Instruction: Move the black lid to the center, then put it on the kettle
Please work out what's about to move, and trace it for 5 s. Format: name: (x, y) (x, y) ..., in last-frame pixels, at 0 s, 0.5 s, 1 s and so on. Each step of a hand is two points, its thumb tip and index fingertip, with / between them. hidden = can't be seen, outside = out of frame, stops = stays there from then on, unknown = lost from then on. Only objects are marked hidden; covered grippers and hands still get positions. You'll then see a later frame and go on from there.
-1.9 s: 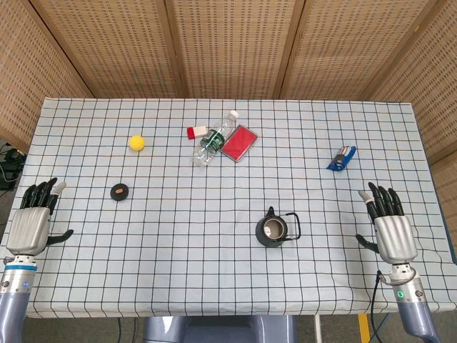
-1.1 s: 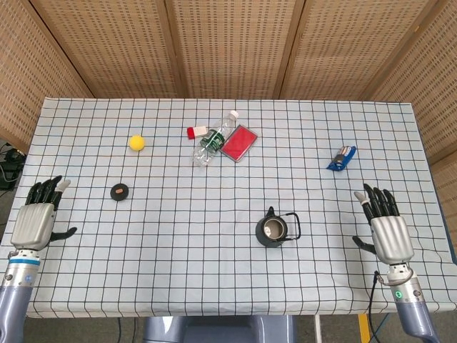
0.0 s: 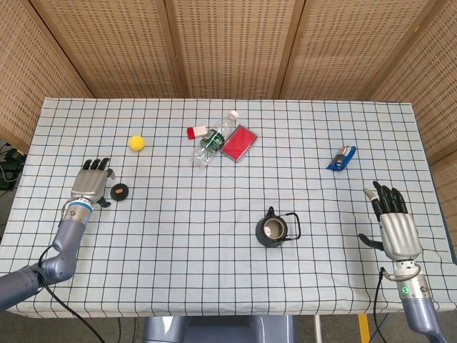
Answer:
black round lid: (119, 191) (119, 191) (119, 190) (138, 187) (176, 196) (196, 201) (204, 204) stops
left robot hand: (110, 204)/(114, 178) (121, 204)/(126, 181) (122, 200)/(126, 181) (141, 198)/(147, 179) (178, 205)/(186, 189) (193, 212)/(207, 185) (170, 215)/(182, 175) (103, 221)/(103, 175) (71, 227)/(60, 180) stops
right robot hand: (359, 234)/(364, 189) (359, 234)/(364, 189) (360, 234)/(366, 189) (361, 233)/(368, 187) (363, 232)/(371, 186) (364, 233)/(372, 186) (363, 234)/(371, 188) (356, 235)/(361, 188) (318, 227)/(318, 182) (240, 223)/(231, 188) (210, 220)/(201, 188)

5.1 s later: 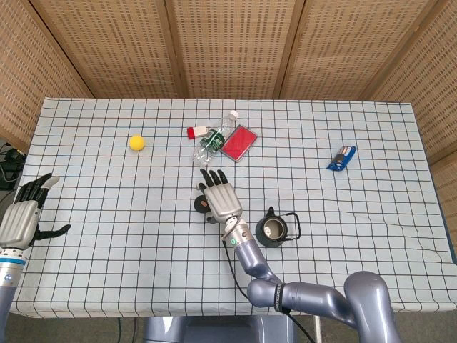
black round lid: (204, 204) (204, 204) (204, 204) (204, 204) (206, 205) (211, 207) (238, 211) (263, 220) (270, 222) (272, 226) (272, 227)
right robot hand: (207, 219)/(197, 188) (206, 216)/(198, 190) (205, 213)/(197, 192) (205, 212)/(198, 192) (207, 213)/(199, 192) (213, 215)/(204, 193) (239, 220)/(232, 197) (264, 228)/(258, 205) (270, 230)/(264, 207) (272, 234)/(267, 210) (273, 236)/(267, 211)

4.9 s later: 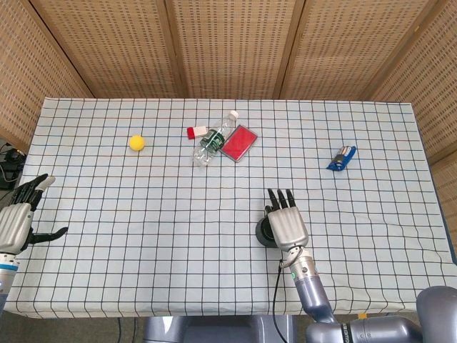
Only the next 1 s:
right robot hand: (273, 235)/(266, 211) (275, 238)/(268, 214) (286, 240)/(277, 207)

